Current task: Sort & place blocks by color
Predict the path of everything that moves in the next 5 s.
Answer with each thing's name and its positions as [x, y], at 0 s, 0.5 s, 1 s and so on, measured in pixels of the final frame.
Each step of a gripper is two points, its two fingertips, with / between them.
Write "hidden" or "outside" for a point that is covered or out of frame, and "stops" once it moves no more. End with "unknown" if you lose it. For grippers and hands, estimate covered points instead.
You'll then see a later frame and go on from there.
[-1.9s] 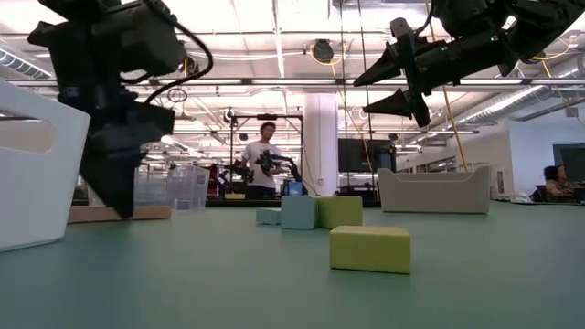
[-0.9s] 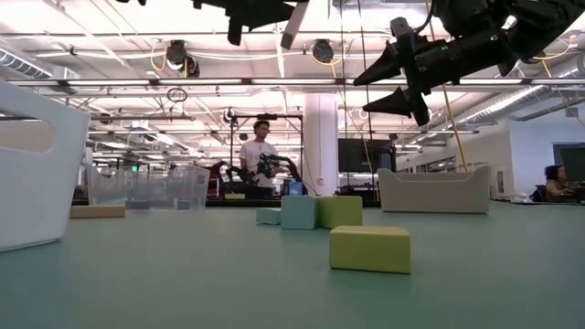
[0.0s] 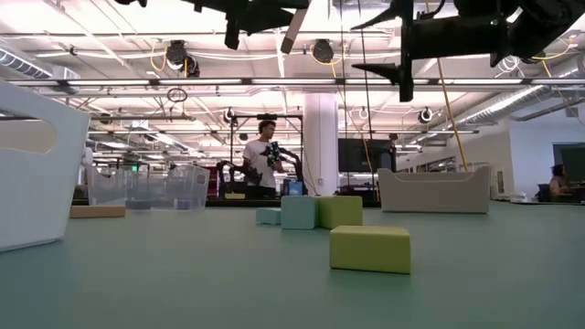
wooden plank block: [297, 18] [299, 21] [302, 8] [302, 6] [302, 7] [345, 36] hidden hidden hidden hidden hidden
robot's left gripper: [299, 18]/[305, 7] [298, 25]/[304, 13] [299, 16]/[303, 1] [303, 10]/outside [303, 12]/outside [296, 48]/[309, 12] [196, 154]/[213, 143] [113, 166]/[129, 168] [67, 173]/[78, 182] [90, 195]/[103, 203] [102, 212]/[116, 217]
robot's right gripper: [351, 32]/[353, 65] [352, 28]/[352, 60] [332, 8]/[333, 44] outside/[293, 34] [290, 5]/[290, 22] [328, 39]/[330, 54] outside outside outside outside outside

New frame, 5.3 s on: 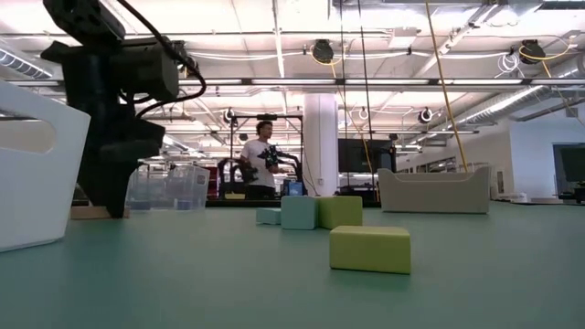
wooden plank block: [98, 212] [218, 142] [300, 15] [300, 15] [301, 8] [300, 5] [309, 18] [319, 30] hidden hidden hidden
robot's left gripper: [103, 216]/[112, 218] [224, 147]/[232, 140] [301, 19]/[306, 6] [302, 20]/[306, 6] [304, 10]/outside [306, 5]/outside [306, 7]/outside [300, 46]/[310, 5] [252, 126]/[270, 100] [242, 133]/[259, 111] [219, 147]/[237, 125]
robot's right gripper: outside outside outside/[505, 55] [346, 50]/[355, 69] [304, 5]/[309, 38] [289, 1]/[294, 33] [290, 4]/[291, 20] [318, 28]/[320, 42] outside outside outside

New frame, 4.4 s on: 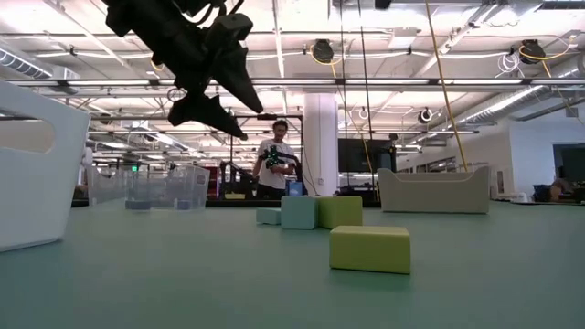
purple block: hidden hidden hidden hidden hidden hidden [86, 217] [133, 185] [191, 145] [262, 29] hidden
robot's left gripper: [242, 134]/[259, 111] [234, 137]/[251, 113] [82, 175]/[102, 170] outside/[13, 184] outside/[27, 209] [52, 208]/[98, 202] [70, 211]/[119, 202] [77, 222]/[107, 219] [171, 175]/[182, 169] [276, 6]/outside outside

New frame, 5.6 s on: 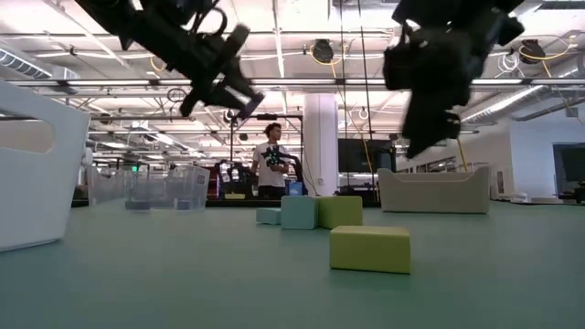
purple block: [250, 106] [203, 137] [156, 168] [160, 194] [161, 205] stops
robot's left gripper: [253, 107]/[259, 100] [181, 152]/[190, 150] [154, 162]/[169, 161] [152, 165]/[177, 162] [186, 124]/[207, 112] [188, 87]/[205, 70] [189, 83]/[205, 66] [189, 83]/[205, 65] [189, 83]/[204, 66] [192, 83]/[207, 65] [216, 83]/[226, 69]
robot's right gripper: [404, 135]/[410, 155] [329, 113]/[343, 127] [316, 142]/[331, 155] [304, 127]/[319, 140] [299, 137]/[317, 150] [283, 171]/[306, 178] [286, 188]/[309, 196] [292, 195]/[314, 200] [294, 215]/[309, 217] [283, 168]/[292, 173] [278, 26]/[283, 38]

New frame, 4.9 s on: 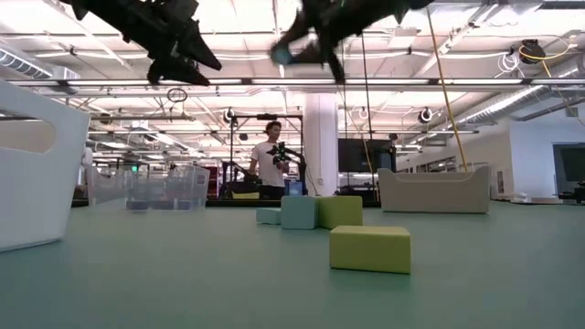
robot's left gripper: [210, 85]/[221, 69] [248, 36]/[253, 25] outside outside outside outside outside outside outside outside outside
robot's right gripper: [277, 54]/[283, 65] outside outside outside outside outside outside outside/[334, 4] outside/[364, 29] [342, 23]/[343, 67] [362, 29]/[358, 74]

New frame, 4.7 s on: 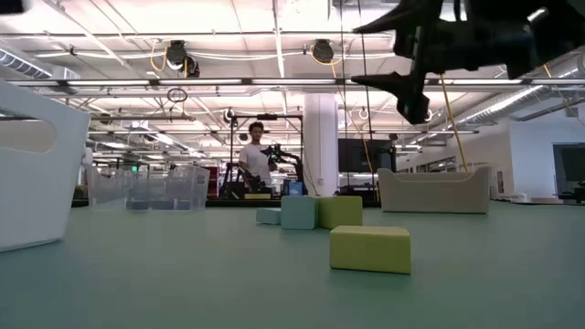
green block: [339, 212] [339, 212] [339, 212] [339, 212] [339, 212] [339, 212] [338, 212] [335, 212] [333, 208] [320, 169] hidden
robot's left gripper: outside outside outside outside outside outside outside outside outside outside [184, 2]/outside
robot's right gripper: [354, 31]/[353, 75] [360, 30]/[357, 74] [363, 29]/[361, 76] [349, 69]/[361, 98] [319, 117]/[341, 149] [314, 159]/[333, 178] [323, 189]/[340, 194] [328, 206]/[343, 210] [327, 214]/[331, 215] [312, 179]/[315, 182] [301, 29]/[303, 33]

